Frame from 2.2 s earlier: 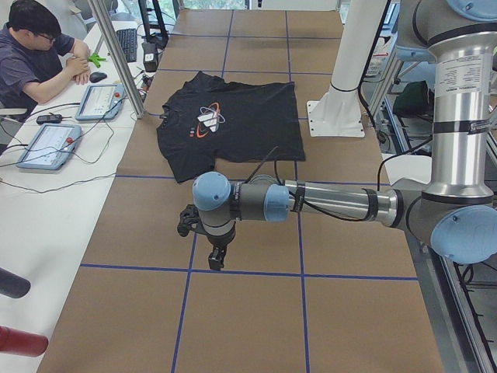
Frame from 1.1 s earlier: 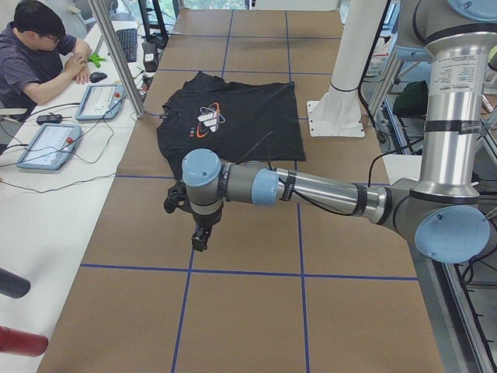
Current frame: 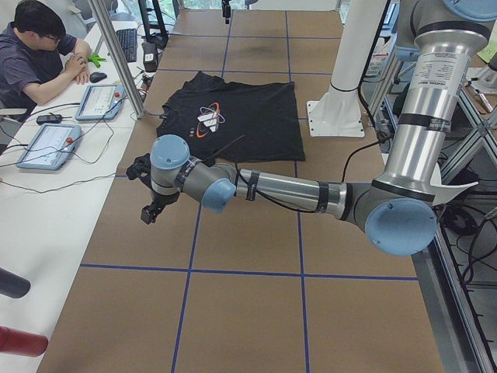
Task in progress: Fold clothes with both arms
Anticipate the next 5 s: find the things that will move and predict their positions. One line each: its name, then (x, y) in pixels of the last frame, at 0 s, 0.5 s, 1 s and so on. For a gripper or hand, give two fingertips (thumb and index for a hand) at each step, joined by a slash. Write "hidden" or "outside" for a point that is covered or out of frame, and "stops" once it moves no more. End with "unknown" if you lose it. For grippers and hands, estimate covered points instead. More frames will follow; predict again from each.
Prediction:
robot's left gripper: (153, 219)/(173, 200) (162, 203)/(177, 183) (168, 200)/(182, 181) (169, 200)/(184, 181) stops
robot's right gripper: (227, 24)/(225, 18) (219, 36)/(218, 30) (209, 56)/(210, 50) (205, 69)/(206, 62) (203, 74)/(203, 68) (203, 75)/(203, 70) (203, 74)/(203, 71) (203, 73)/(203, 72) (201, 71)/(201, 71) (197, 72)/(197, 72) (195, 78)/(195, 78)

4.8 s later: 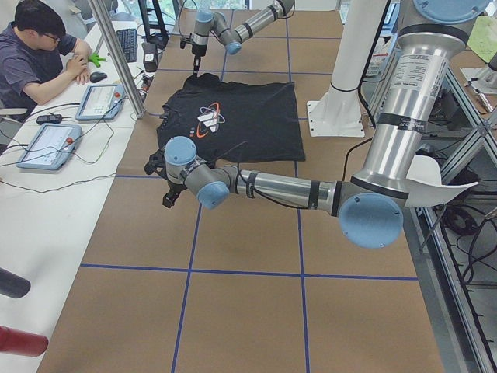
robot's left gripper: (172, 203)/(186, 184) (172, 203)/(186, 184) (172, 203)/(186, 184) (172, 203)/(186, 184) (172, 203)/(186, 184) (171, 200)/(185, 181) (177, 183)/(187, 164) (175, 177)/(180, 158) (175, 182)/(179, 165) (177, 183)/(180, 168) (177, 183)/(181, 171)
robot's right gripper: (195, 76)/(195, 76) (196, 81)/(196, 81) (194, 89)/(194, 89) (194, 94)/(194, 93) (194, 98)/(195, 97) (191, 98)/(194, 91) (192, 85)/(194, 74) (202, 64)/(202, 54) (211, 51)/(209, 42) stops

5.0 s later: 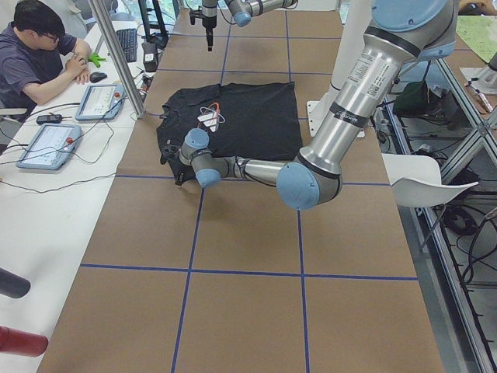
robot's left gripper: (177, 183)/(181, 171) (177, 185)/(180, 174) (176, 184)/(178, 177) (177, 181)/(177, 179) (177, 169)/(177, 169) (177, 146)/(177, 146) (188, 126)/(188, 126) (190, 124)/(190, 124) (191, 127)/(189, 117) (204, 133)/(204, 115) (230, 142)/(231, 124)
robot's right gripper: (210, 51)/(209, 42) (210, 51)/(209, 42) (211, 52)/(209, 43) (211, 52)/(209, 43) (211, 52)/(210, 43) (211, 52)/(210, 43) (211, 52)/(210, 43) (211, 52)/(210, 43) (211, 53)/(210, 44) (220, 56)/(221, 47) (245, 64)/(246, 56)

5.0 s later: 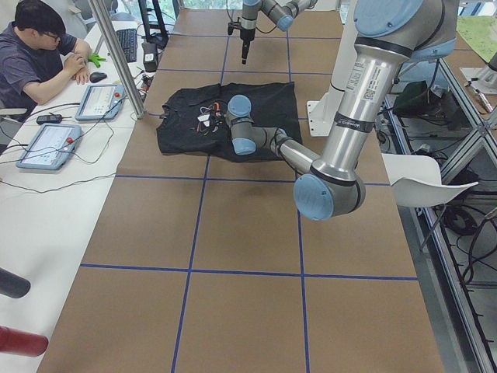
robot's left gripper: (228, 142)/(229, 123) (268, 148)/(268, 130) (295, 154)/(293, 137) (299, 160)/(297, 143) (301, 163)/(299, 147) (301, 161)/(299, 152) (301, 160)/(300, 152) (300, 156)/(300, 155) (301, 153)/(301, 153) stops
robot's right gripper: (244, 63)/(245, 55) (270, 70)/(271, 62) (285, 73)/(285, 64) (286, 72)/(287, 64) (286, 72)/(287, 63) (286, 72)/(287, 64) (286, 72)/(287, 64) (286, 72)/(287, 63) (289, 74)/(289, 65) (290, 80)/(289, 71) (290, 83)/(290, 74)

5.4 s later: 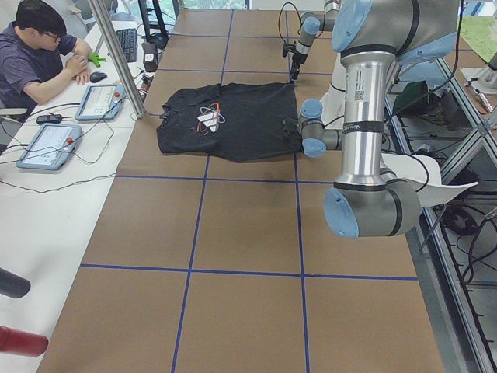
black printed t-shirt: (232, 121) (232, 121) (232, 121) (232, 121) (232, 121) (238, 121) (245, 120) (251, 120) (250, 120) (244, 121) (238, 122)
robot's left gripper: (302, 150)/(301, 149) (301, 150)/(301, 149) (301, 149)/(301, 149) (301, 149)/(301, 149) (302, 149)/(301, 149) (305, 143)/(305, 142) (320, 126)/(320, 126) (329, 113)/(329, 113) (310, 118)/(310, 117) (278, 117)/(278, 116) (258, 113)/(258, 113)
robot's right gripper: (291, 83)/(291, 75) (294, 84)/(294, 79) (294, 84)/(294, 80) (294, 84)/(294, 81) (294, 83)/(294, 82) (294, 79)/(294, 79) (305, 70)/(305, 70) (319, 59)/(319, 59) (300, 56)/(300, 56) (277, 61)/(277, 61) (262, 56)/(262, 56)

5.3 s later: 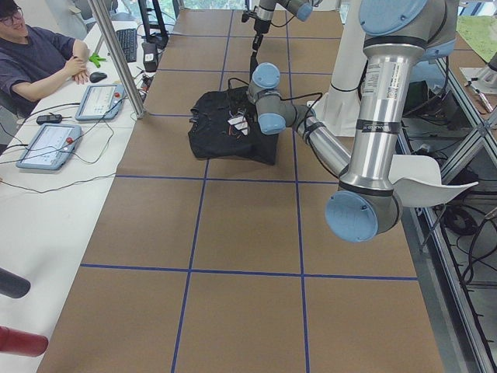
hand on the left: (81, 60)/(86, 68) (59, 76)/(63, 84) (38, 93)/(40, 99) (16, 109)/(17, 114) (19, 111)/(19, 117) (24, 113)/(21, 120) (28, 115)/(24, 122) stops
hand on the right: (75, 77)/(78, 84) (64, 58)/(64, 61) (53, 39)/(50, 39) (42, 20)/(36, 17) (38, 26)/(33, 22) (34, 33)/(29, 30) (31, 40)/(26, 37) (34, 39)/(28, 37) (35, 38)/(29, 36) stops
robot's left gripper: (247, 115)/(247, 115) (229, 121)/(229, 120) (215, 131)/(215, 130) (205, 142)/(205, 142) (205, 151)/(205, 151) (206, 157)/(206, 156) (206, 158)/(206, 157) (201, 158)/(203, 145) (211, 158)/(214, 140) (245, 161)/(247, 143) (266, 166)/(268, 148)
robot's right gripper: (254, 56)/(254, 56) (237, 58)/(237, 58) (225, 62)/(225, 62) (218, 70)/(218, 69) (214, 75)/(214, 75) (213, 77)/(213, 77) (213, 77)/(213, 77) (208, 77)/(211, 71) (209, 73)/(214, 64) (217, 67)/(219, 58) (217, 66)/(220, 58)

